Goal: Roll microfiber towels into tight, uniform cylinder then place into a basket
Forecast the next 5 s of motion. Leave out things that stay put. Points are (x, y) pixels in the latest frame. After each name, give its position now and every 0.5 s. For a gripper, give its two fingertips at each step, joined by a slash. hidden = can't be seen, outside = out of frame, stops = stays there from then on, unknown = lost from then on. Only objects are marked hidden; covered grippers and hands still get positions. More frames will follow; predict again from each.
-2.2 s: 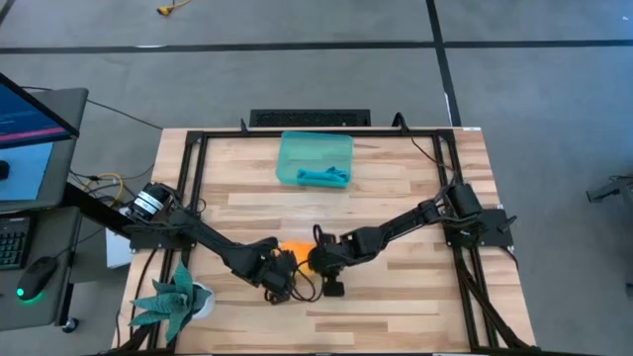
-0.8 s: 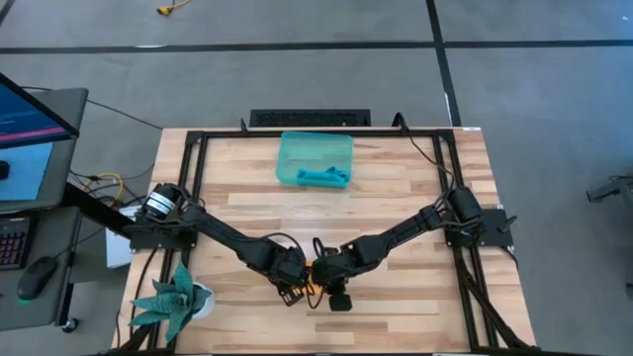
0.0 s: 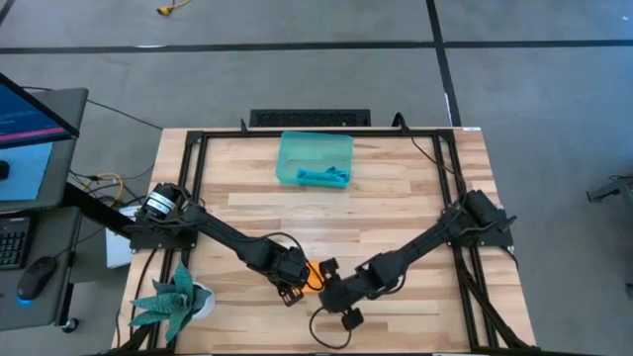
orange microfiber towel: (308, 276) (309, 274) (309, 275) (307, 272) (306, 264) (306, 262) (306, 260) stops
robot's left gripper: (285, 279)/(286, 280) (286, 279)/(286, 280) (286, 279)/(286, 280) (286, 279)/(286, 280) (289, 276)/(289, 277) (291, 271)/(293, 281) (295, 271)/(296, 282) (298, 270)/(299, 280) (283, 261)/(288, 270) stops
robot's right gripper: (323, 303)/(320, 296) (322, 280)/(321, 272) (323, 286)/(321, 278) (319, 286)/(317, 278) (320, 276)/(319, 268) (320, 275)/(320, 267) (320, 274)/(320, 267) (320, 275)/(320, 267) (319, 275)/(320, 268) (321, 278)/(321, 270) (334, 258)/(335, 250)

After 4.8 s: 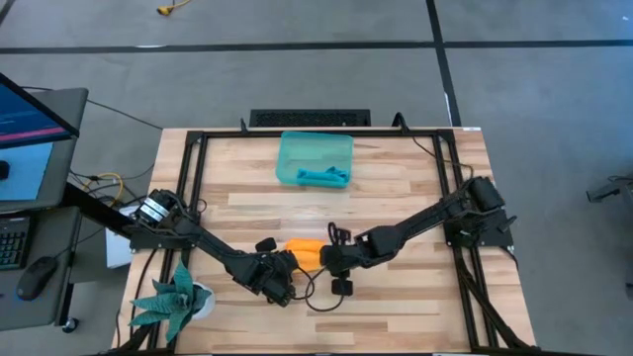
robot's right gripper: (325, 273)/(325, 265) (350, 251)/(351, 243) (336, 267)/(334, 257) (322, 271)/(318, 258) (318, 257)/(317, 245) (317, 252)/(317, 250) (315, 259)/(315, 257) (313, 264)/(313, 262) stops

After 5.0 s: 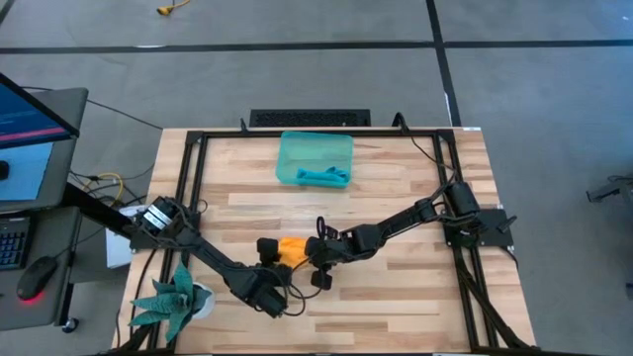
orange microfiber towel: (296, 253) (297, 261) (301, 275) (301, 274) (301, 273) (301, 271) (302, 269) (302, 269) (301, 268) (298, 266) (294, 259)
robot's left gripper: (280, 256)/(280, 265) (277, 261)/(278, 262) (275, 277)/(276, 278) (277, 269)/(278, 269) stops
robot's right gripper: (313, 267)/(313, 265) (315, 280)/(316, 278) (318, 300)/(317, 298) (316, 299)/(316, 297) (313, 297)/(313, 291) (314, 293)/(314, 286) (323, 288)/(323, 280) (332, 309)/(329, 299) (311, 299)/(308, 290) (305, 292)/(304, 284) (300, 270)/(301, 262)

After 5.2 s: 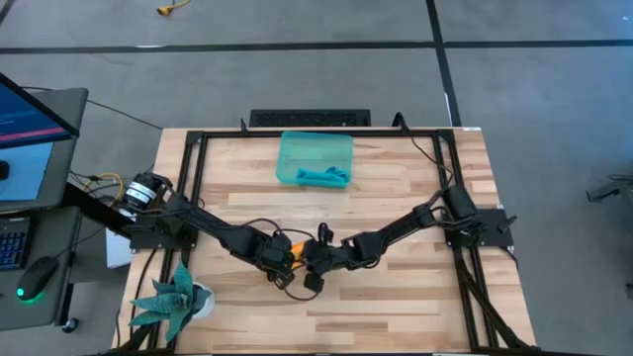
robot's left gripper: (277, 267)/(278, 268) (277, 267)/(278, 268) (276, 265)/(279, 270) (276, 263)/(280, 271) (288, 278)/(289, 287) (282, 263)/(285, 271) (272, 249)/(276, 256) stops
robot's right gripper: (299, 262)/(301, 255) (298, 259)/(300, 253) (297, 258)/(299, 252) (297, 259)/(299, 252) (297, 258)/(299, 252) (297, 259)/(299, 252) (297, 260)/(300, 254) (301, 264)/(303, 258) (311, 243)/(313, 236) (353, 216)/(357, 210) (346, 232)/(349, 226)

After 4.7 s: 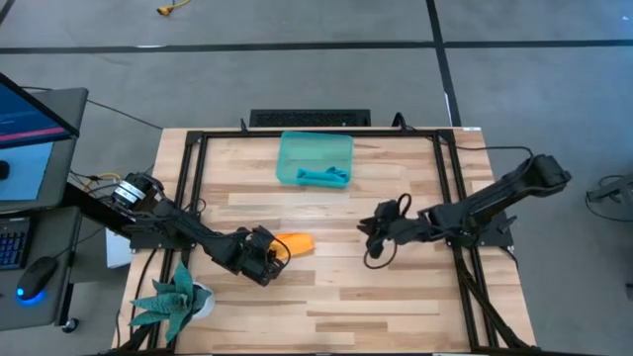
orange microfiber towel: (291, 245) (292, 245) (292, 245) (293, 244) (295, 244) (296, 242) (297, 239) (301, 221) (308, 186) (318, 158) (326, 150)
robot's left gripper: (268, 247)/(274, 252) (269, 247)/(274, 252) (270, 247)/(275, 252) (270, 247)/(276, 252) (272, 245)/(277, 250) (277, 245)/(279, 248) (280, 244)/(280, 244) (287, 226)/(287, 226) (297, 186)/(297, 187) (309, 151)/(309, 151) (315, 151)/(315, 151)
robot's right gripper: (356, 226)/(360, 221) (335, 234)/(338, 226) (312, 238)/(316, 225) (304, 244)/(309, 232) (307, 247)/(310, 237) (308, 246)/(309, 244) (307, 242)/(308, 240) (310, 226)/(310, 225) (317, 193)/(318, 192) (327, 160)/(328, 159) (339, 154)/(340, 152)

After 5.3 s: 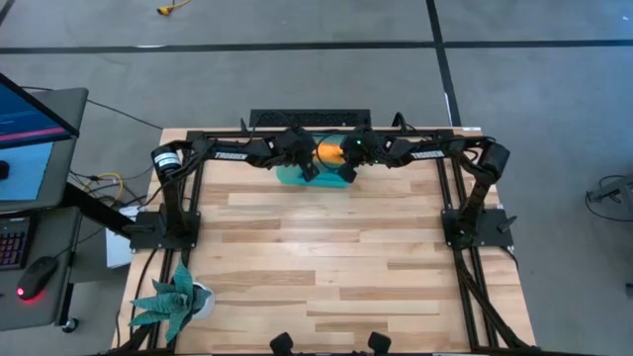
robot's left gripper: (313, 154)/(313, 154) (311, 152)/(314, 157) (312, 145)/(316, 153) (302, 136)/(306, 144) (288, 177)/(291, 187) (266, 217)/(265, 227) (246, 215)/(244, 226) (245, 217)/(244, 228) (246, 210)/(246, 221) stops
robot's right gripper: (341, 156)/(342, 154) (342, 156)/(343, 154) (340, 161)/(344, 152) (345, 157)/(352, 145) (343, 192)/(346, 177) (365, 208)/(366, 190) (393, 208)/(395, 190) (398, 217)/(399, 201) (393, 218)/(394, 203) (390, 222)/(391, 207) (389, 222)/(391, 208)

